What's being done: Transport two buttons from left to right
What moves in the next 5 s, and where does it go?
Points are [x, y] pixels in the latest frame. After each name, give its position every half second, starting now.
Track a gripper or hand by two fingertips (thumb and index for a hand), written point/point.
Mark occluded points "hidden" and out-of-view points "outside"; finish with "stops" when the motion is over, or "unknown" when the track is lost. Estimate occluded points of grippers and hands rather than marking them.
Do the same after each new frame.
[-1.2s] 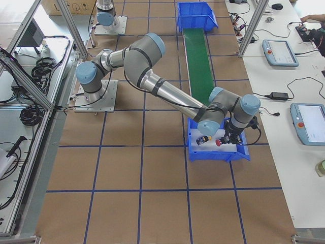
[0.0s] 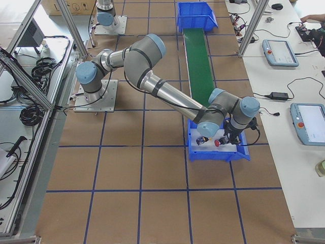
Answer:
human hand: [304, 21]/[301, 21] [304, 21]/[301, 21] [308, 25]/[304, 25] [312, 29]/[308, 29] outside outside outside outside [320, 13]/[317, 13] [316, 13]/[312, 13] [311, 13]/[307, 13]
robot's right gripper: [225, 135]/[229, 142] [227, 127]/[231, 135] [229, 102]/[234, 109] [228, 70]/[232, 76] [211, 48]/[215, 57] [194, 37]/[197, 48] [182, 32]/[184, 43] [179, 33]/[181, 44] stops

